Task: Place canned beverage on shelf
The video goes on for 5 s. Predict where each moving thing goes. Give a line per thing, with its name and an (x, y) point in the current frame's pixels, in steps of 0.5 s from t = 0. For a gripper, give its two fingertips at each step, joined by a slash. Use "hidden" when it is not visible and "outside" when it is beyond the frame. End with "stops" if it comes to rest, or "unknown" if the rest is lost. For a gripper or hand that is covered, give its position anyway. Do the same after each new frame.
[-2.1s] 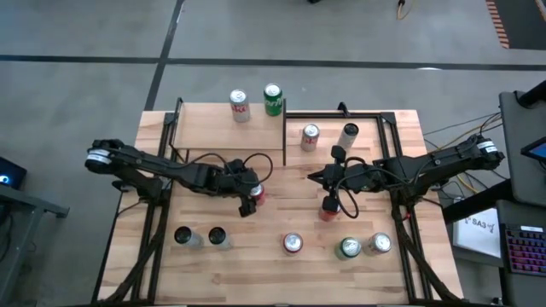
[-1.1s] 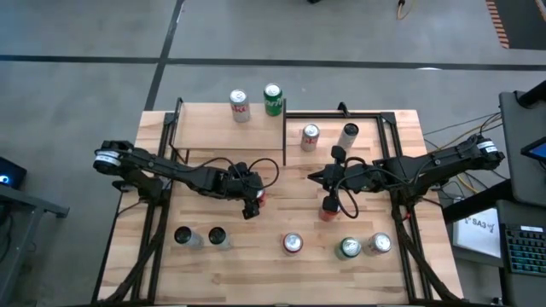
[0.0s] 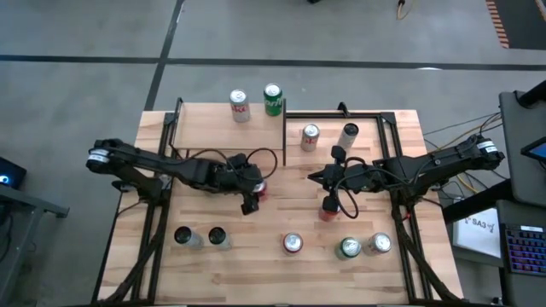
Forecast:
red Coca-Cola can: (259, 190) (250, 168) (234, 144) (217, 127) (210, 121) stops
robot's left gripper: (258, 175)/(263, 192) (248, 153)/(253, 171) (227, 126)/(237, 141) (210, 114)/(221, 127) (203, 113)/(216, 123) (204, 111)/(216, 121) (204, 112)/(216, 122) (201, 109)/(217, 120) (200, 108)/(215, 120) (193, 106)/(210, 117) (196, 112)/(207, 121)

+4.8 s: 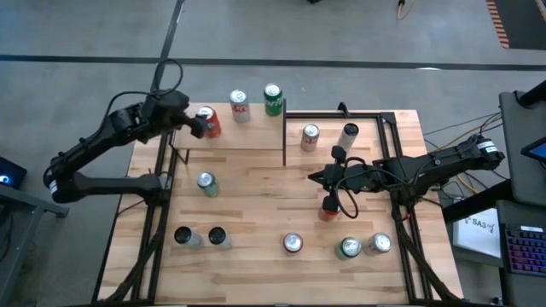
robot's left gripper: (189, 106)/(206, 116) (210, 127)/(213, 130) (210, 128)/(210, 128) (208, 124)/(208, 124) (205, 119)/(205, 119) (205, 116)/(205, 116) (208, 112)/(208, 112) (202, 121)/(202, 121) (204, 119)/(204, 119) (205, 112)/(205, 112) (206, 108)/(206, 108)

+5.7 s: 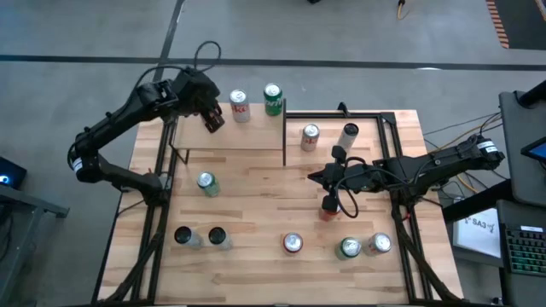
robot's left gripper: (216, 102)/(216, 102) (205, 91)/(205, 91) (204, 93)/(204, 93) (204, 94)/(204, 94) (204, 94)/(204, 94) (202, 94)/(202, 94) (200, 93)/(200, 93) (202, 93)/(202, 93) (218, 116)/(218, 116) (212, 109)/(212, 109) (210, 104)/(210, 104)

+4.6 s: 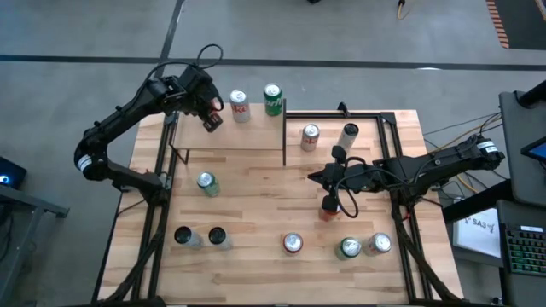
robot's left gripper: (211, 108)/(211, 108) (210, 104)/(210, 104) (211, 105)/(211, 105) (210, 103)/(210, 103) (211, 105)/(211, 105) (231, 133)/(231, 133) (237, 157)/(237, 157) (237, 156)/(237, 156) (238, 137)/(238, 137) (243, 121)/(243, 121) (243, 117)/(243, 117)
robot's right gripper: (307, 177)/(307, 177) (307, 177)/(307, 177) (307, 177)/(307, 177) (307, 177)/(307, 177) (307, 177)/(308, 177) (304, 176)/(304, 176) (295, 186)/(295, 186) (297, 193)/(297, 193) (302, 192)/(302, 192) stops

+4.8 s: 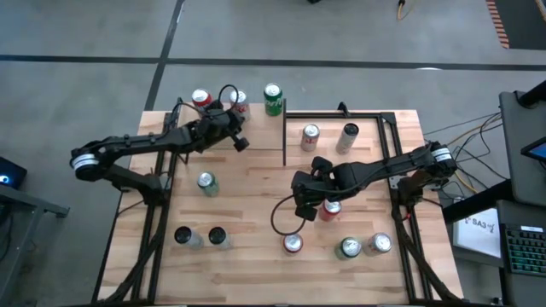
robot's left gripper: (244, 118)/(244, 118) (241, 113)/(241, 113) (242, 120)/(242, 120) (245, 143)/(245, 143) (230, 162)/(230, 162) (220, 166)/(220, 166) (220, 166)/(220, 166) (220, 165)/(220, 165) (217, 152)/(217, 152) stops
robot's right gripper: (301, 188)/(301, 188) (301, 188)/(301, 188) (301, 188)/(301, 188) (297, 191)/(297, 191) (282, 201)/(282, 201) (284, 214)/(284, 214) (297, 246)/(297, 246) (316, 241)/(316, 241) (336, 217)/(336, 217) (334, 209)/(334, 209) (333, 210)/(333, 210)

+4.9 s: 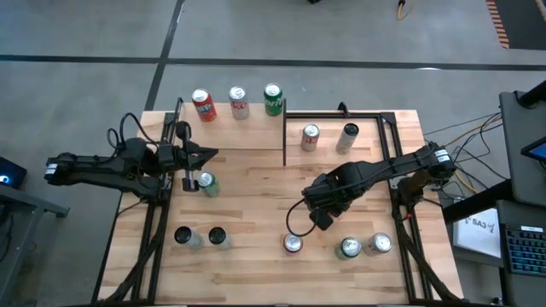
robot's left gripper: (217, 150)/(217, 150) (218, 151)/(218, 151) (218, 151)/(218, 151) (218, 151)/(218, 151) (218, 151)/(218, 151) (218, 151)/(218, 151) (218, 151)/(218, 151) (218, 151)/(218, 151) (218, 151)/(218, 151) (219, 151)/(219, 151) (231, 156)/(231, 156)
robot's right gripper: (333, 210)/(333, 210) (328, 203)/(331, 200) (319, 205)/(332, 192) (321, 210)/(335, 195) (324, 210)/(338, 195) (322, 211)/(336, 196) (324, 212)/(338, 196) (325, 212)/(337, 197) (323, 214)/(335, 200) (324, 213)/(334, 202) (316, 206)/(326, 194)

